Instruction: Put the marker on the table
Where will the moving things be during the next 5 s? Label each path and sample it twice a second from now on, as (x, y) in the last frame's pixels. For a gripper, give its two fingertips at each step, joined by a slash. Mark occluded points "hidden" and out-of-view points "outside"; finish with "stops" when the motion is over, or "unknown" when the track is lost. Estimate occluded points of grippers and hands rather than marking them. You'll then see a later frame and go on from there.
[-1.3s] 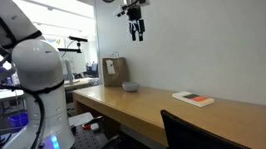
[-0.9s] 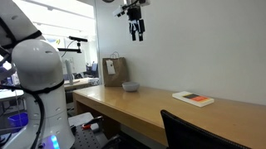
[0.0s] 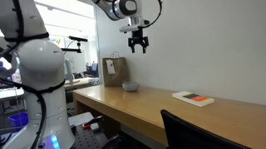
gripper: (144, 53)/(134, 53) (138, 67)/(128, 66) (135, 75)/(125, 74) (133, 77)/(125, 77) (131, 75)/(125, 75) (132, 75)/(126, 76) (131, 81)/(126, 83) (132, 85)/(128, 86) (132, 88)/(130, 88) (131, 85)/(130, 86) (133, 77)/(131, 77)

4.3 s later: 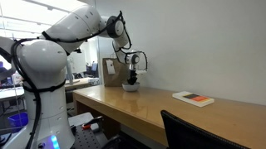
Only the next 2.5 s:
white marker with green cap: hidden (132, 77) (128, 83) (122, 92) (124, 97) (124, 97)
gripper: (132, 87)/(131, 87) (131, 78)/(130, 79) (135, 82)/(133, 82) (123, 93)/(121, 93) (126, 92)/(121, 93) (122, 80)/(114, 82)

